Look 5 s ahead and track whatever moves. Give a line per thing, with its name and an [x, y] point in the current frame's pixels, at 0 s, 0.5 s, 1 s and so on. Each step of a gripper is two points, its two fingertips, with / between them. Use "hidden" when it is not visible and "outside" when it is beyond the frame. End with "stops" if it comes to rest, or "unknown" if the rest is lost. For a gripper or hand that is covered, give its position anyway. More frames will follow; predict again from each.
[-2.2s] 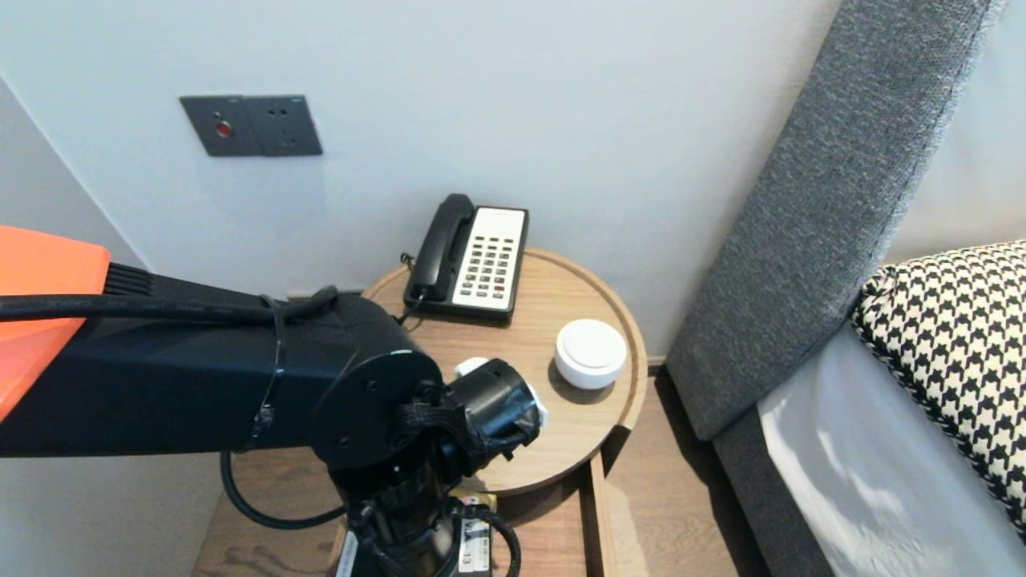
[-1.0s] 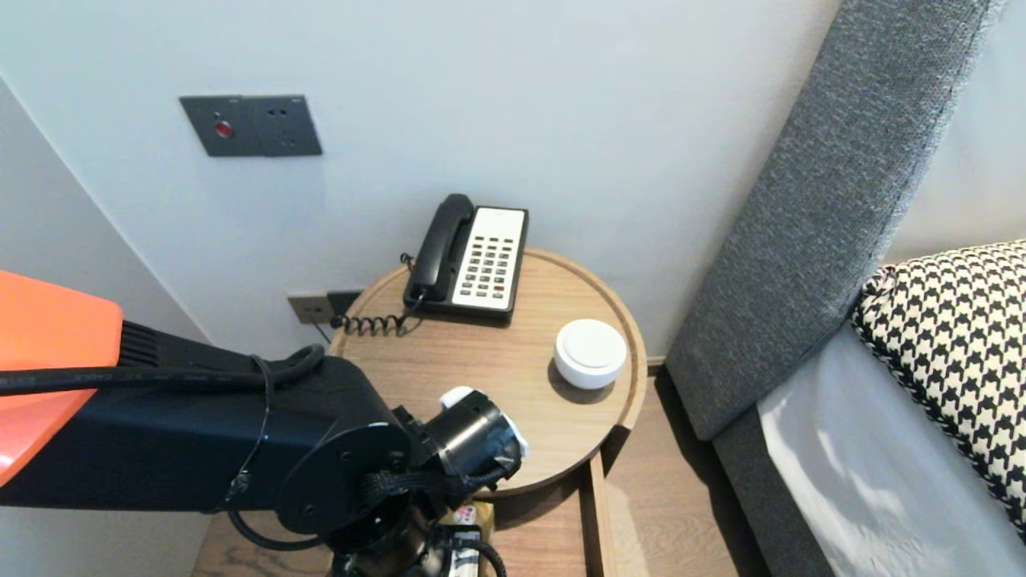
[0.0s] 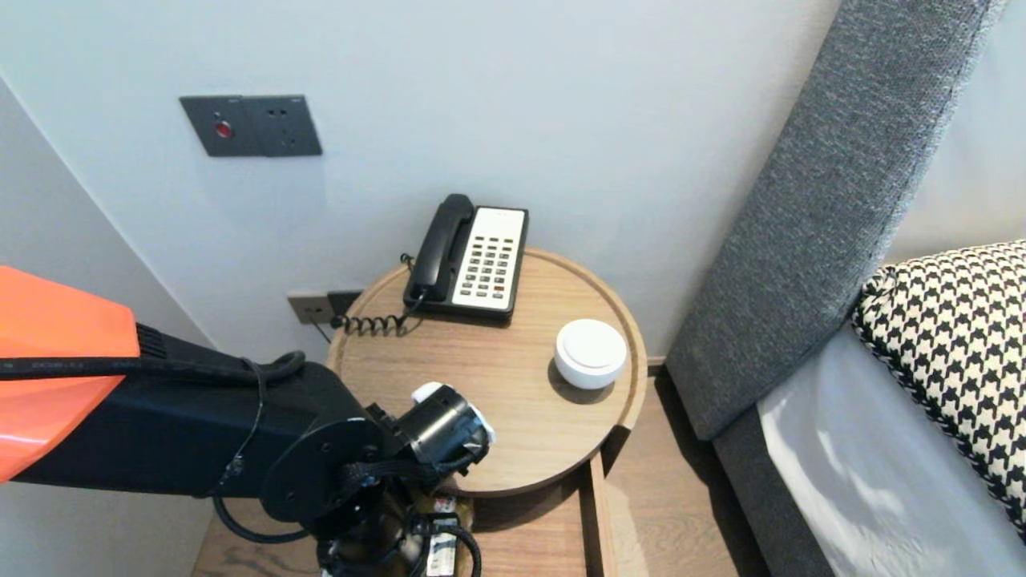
robot's left gripper: outside [377, 566]/[464, 563] [400, 521]/[460, 517] [451, 449]/[453, 449] [502, 365]/[513, 363] [525, 339]/[592, 334] [555, 331]/[645, 332] [552, 334]/[643, 339] [553, 336]/[644, 342] [557, 349]/[645, 357] [554, 353]/[640, 363]

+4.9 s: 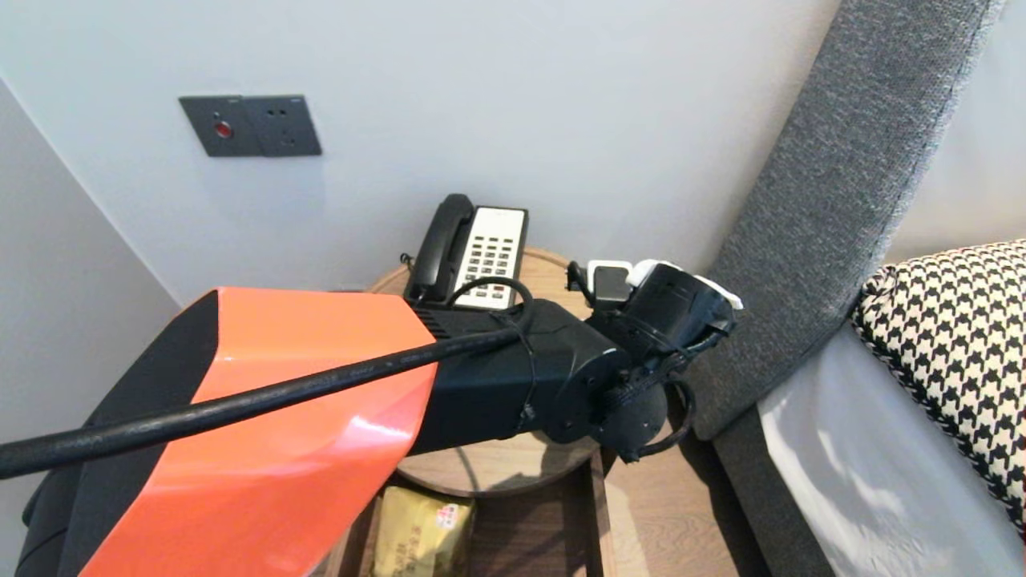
robot's left gripper: [555, 353]/[642, 363] [550, 351]/[635, 362] [561, 346]/[626, 354] [539, 334]/[610, 341] [478, 419]/[555, 433] [471, 514]/[555, 548] [488, 562]/outside [492, 574]/outside [492, 561]/outside [501, 561]/outside [509, 568]/outside

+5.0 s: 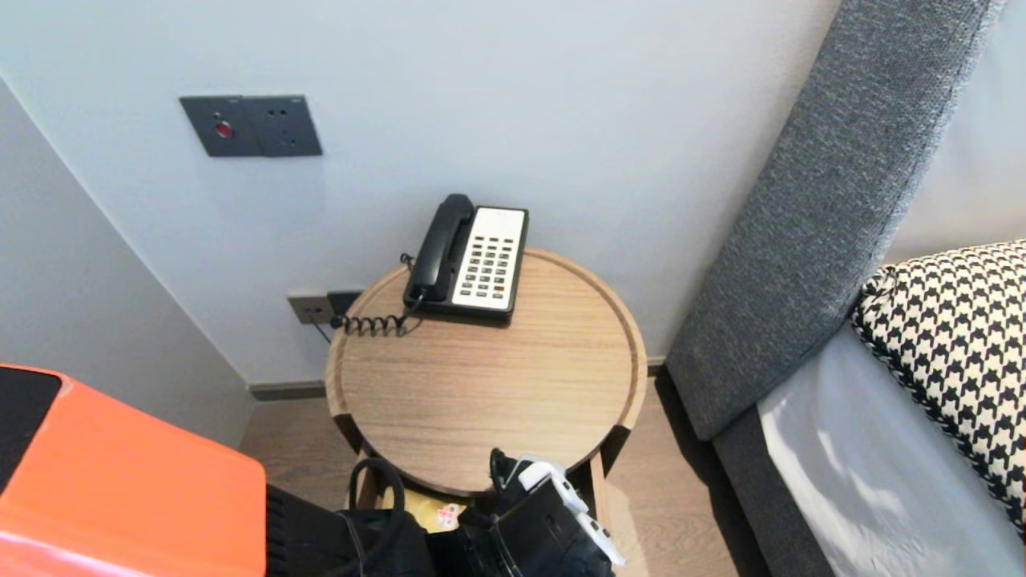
robot's left gripper: [509, 568]/outside outside [504, 571]/outside [502, 569]/outside [497, 568]/outside [498, 561]/outside [491, 554]/outside [487, 536]/[582, 575] [428, 548]/[457, 560] outside outside

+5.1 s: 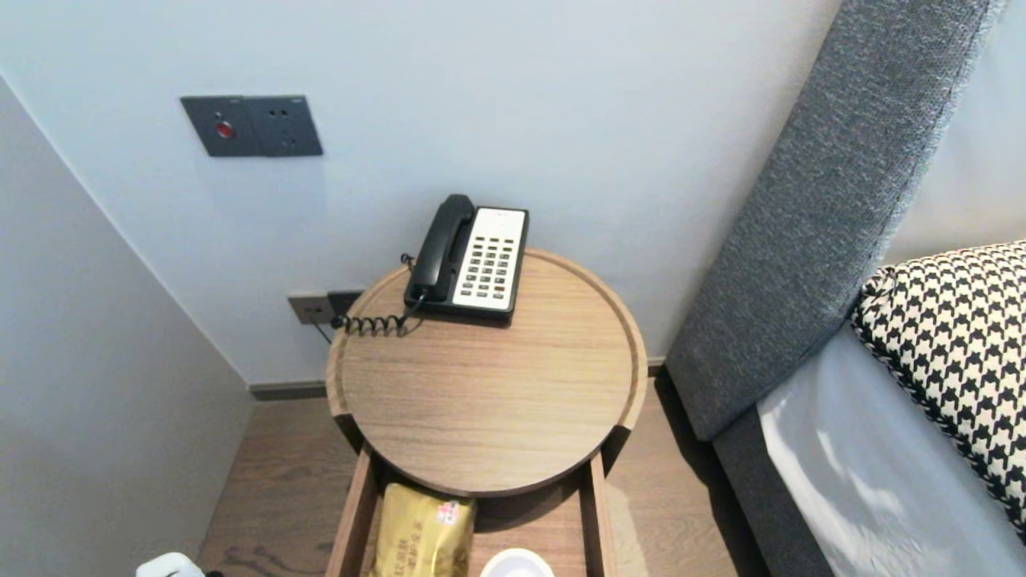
gold tissue pack: [423, 542] [423, 542] [424, 540] [425, 539] [427, 512] hidden hidden hidden hidden hidden hidden
round white container: [516, 575] [516, 575] [517, 575] [518, 574] [516, 543] hidden hidden hidden hidden hidden hidden
wooden nightstand drawer: [475, 556] [475, 556] [475, 555] [475, 553] [476, 525] [478, 495] [480, 464] [481, 455] stops
robot's left gripper: outside outside outside outside outside [380, 560]/[381, 561] [402, 510]/[403, 511] [387, 515]/[389, 516] [278, 544]/[280, 544] outside outside

